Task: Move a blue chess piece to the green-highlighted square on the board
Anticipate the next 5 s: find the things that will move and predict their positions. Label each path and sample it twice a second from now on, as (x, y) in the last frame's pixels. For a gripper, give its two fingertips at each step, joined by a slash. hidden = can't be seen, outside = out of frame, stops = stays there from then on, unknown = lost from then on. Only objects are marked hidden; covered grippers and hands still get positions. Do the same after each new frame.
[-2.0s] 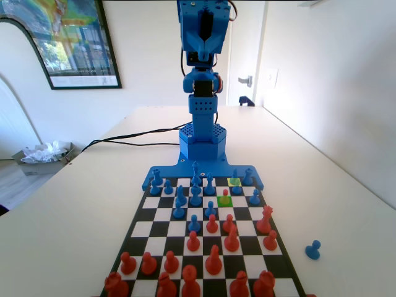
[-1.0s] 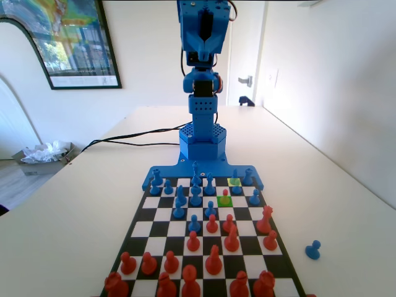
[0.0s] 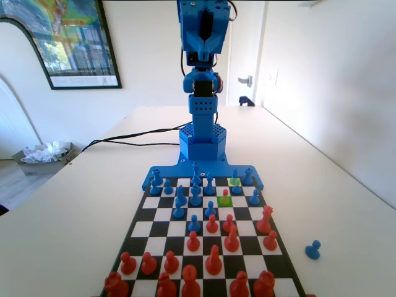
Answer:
gripper: (204, 83)/(204, 83) (208, 80)/(208, 79) (215, 89)/(215, 89) (217, 140)/(216, 140) (228, 178)/(228, 178) (231, 195)/(228, 199) (227, 199)/(224, 204) (226, 203)/(223, 208) (226, 204)/(223, 209) (225, 203)/(224, 206) (222, 205)/(221, 206)

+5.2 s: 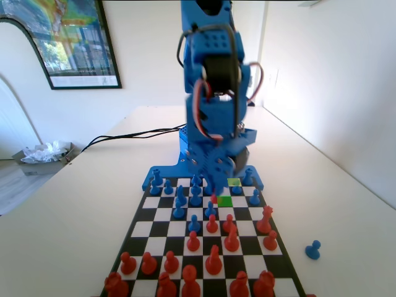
red pawn: (214, 197) (168, 152) (145, 144) (131, 163) (121, 184) (127, 186) (132, 187) stops
gripper: (217, 205)/(216, 206) (180, 168)/(178, 169) (149, 152)/(147, 153) (135, 173)/(133, 174) (127, 199)/(125, 200) (138, 200)/(137, 201) (139, 197)/(137, 197) (134, 198)/(130, 200) (139, 195)/(129, 199) (141, 176)/(136, 178) (165, 174)/(165, 174)

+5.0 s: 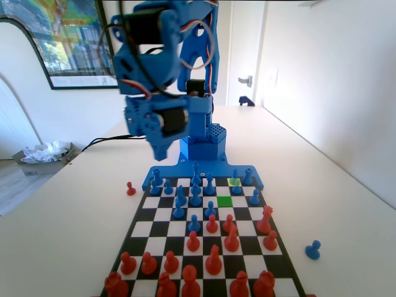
gripper: (165, 174)/(165, 174) (213, 174)/(213, 174) (237, 167)/(237, 167) (235, 174)/(235, 174) (230, 179)/(229, 179) (223, 171)/(223, 171) (227, 169)/(227, 169) (235, 167)/(235, 167) (235, 167)/(235, 167) (237, 174)/(237, 174) (237, 177)/(235, 180)

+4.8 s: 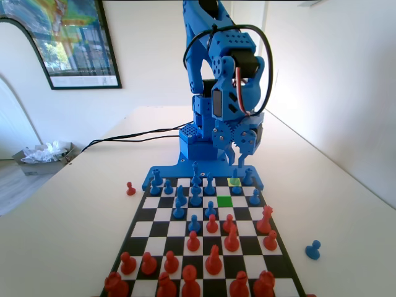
blue knight: (235, 178) (235, 178) (235, 178) (235, 178) (235, 178) (234, 175) (230, 170) (224, 168) (218, 185) (223, 191) (224, 195)
gripper: (237, 176)/(235, 179) (236, 177)/(234, 180) (234, 180)/(233, 183) (235, 181)/(233, 184) (233, 182)/(232, 184) (234, 182)/(233, 183) (233, 178)/(232, 179) (223, 175)/(222, 176) (221, 192)/(220, 192) (224, 198)/(224, 199) (226, 201)/(225, 202)

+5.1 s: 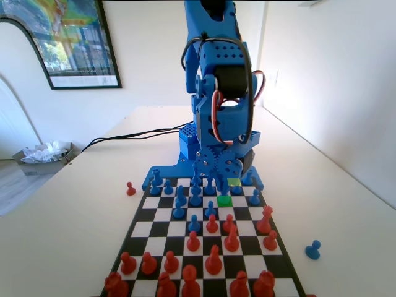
gripper: (226, 202)/(226, 203) (228, 203)/(227, 204) (229, 205)/(227, 208) (228, 204)/(222, 212) (229, 183)/(227, 186) (219, 127)/(219, 127) (208, 74)/(208, 74) (208, 92)/(208, 92) (207, 90)/(207, 90) (205, 84)/(205, 84) (205, 84)/(205, 84)

